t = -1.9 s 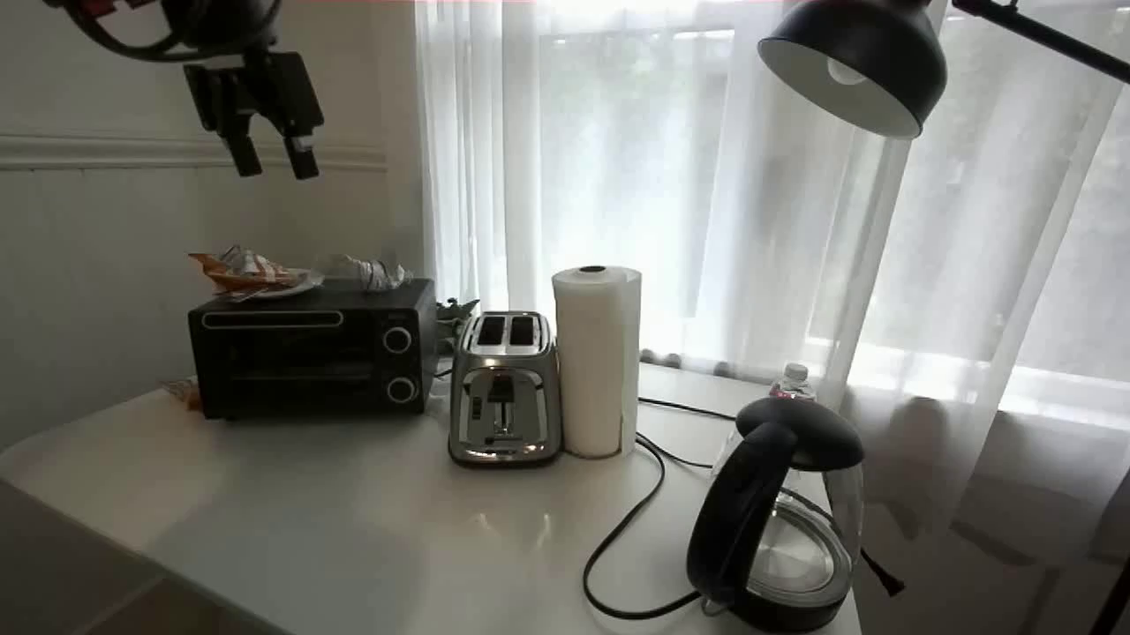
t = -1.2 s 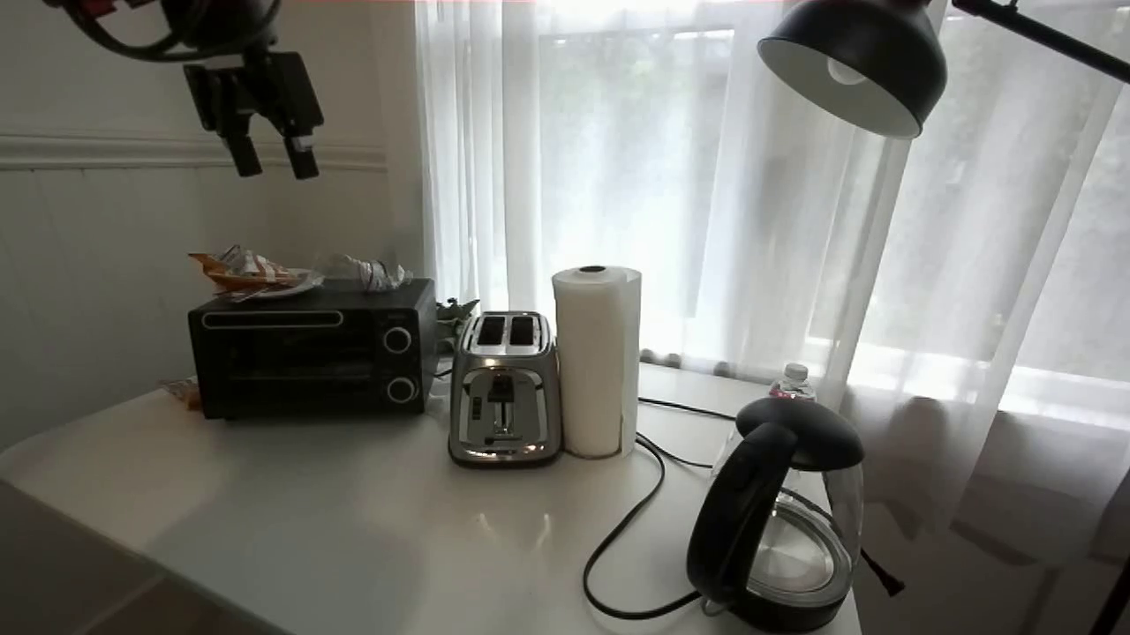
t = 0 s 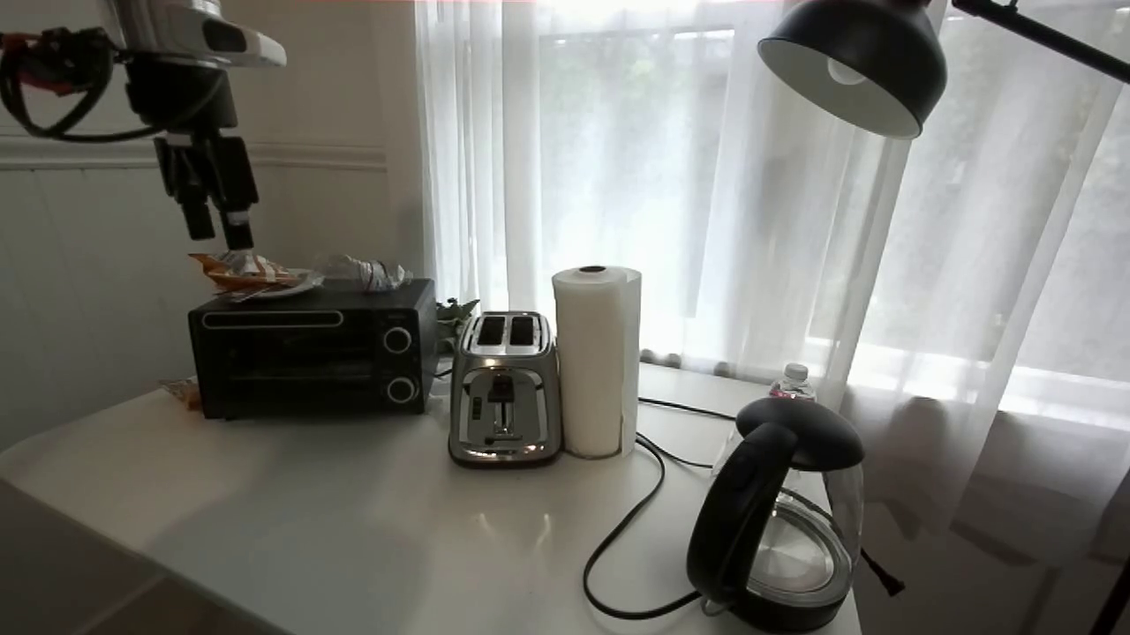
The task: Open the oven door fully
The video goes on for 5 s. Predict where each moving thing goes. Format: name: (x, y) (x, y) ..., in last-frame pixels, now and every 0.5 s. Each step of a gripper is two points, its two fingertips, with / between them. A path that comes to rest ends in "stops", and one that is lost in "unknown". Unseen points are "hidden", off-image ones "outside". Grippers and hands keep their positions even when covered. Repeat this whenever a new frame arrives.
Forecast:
gripper: (243, 246)/(209, 237) (275, 279)/(253, 258) (302, 313)/(282, 287) (315, 332)/(306, 303) (318, 331)/(312, 301) (326, 333)/(321, 303) (329, 334)/(330, 303) (326, 340)/(329, 308) (327, 345)/(331, 313) (332, 356)/(337, 326) (331, 372)/(338, 345)

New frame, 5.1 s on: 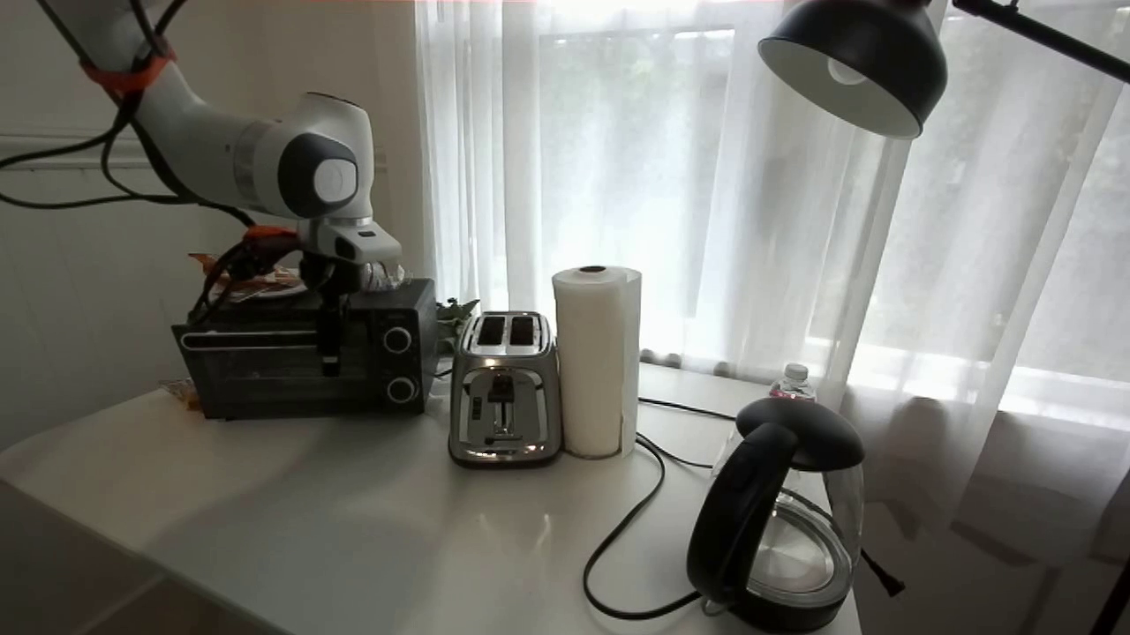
glass toaster oven door: (279, 367) (287, 359) (288, 358) (288, 358) (288, 358) (288, 358) (285, 361) (281, 365) (272, 384) (263, 404) (261, 416)
gripper: (332, 374)/(340, 347) (345, 388)/(352, 360) (332, 363)/(341, 335) (303, 338)/(316, 308) (297, 338)/(313, 305) (297, 348)/(313, 314) (296, 358)/(310, 324) (294, 371)/(309, 337) (281, 397)/(298, 359) (277, 436)/(296, 391) (290, 465)/(310, 415)

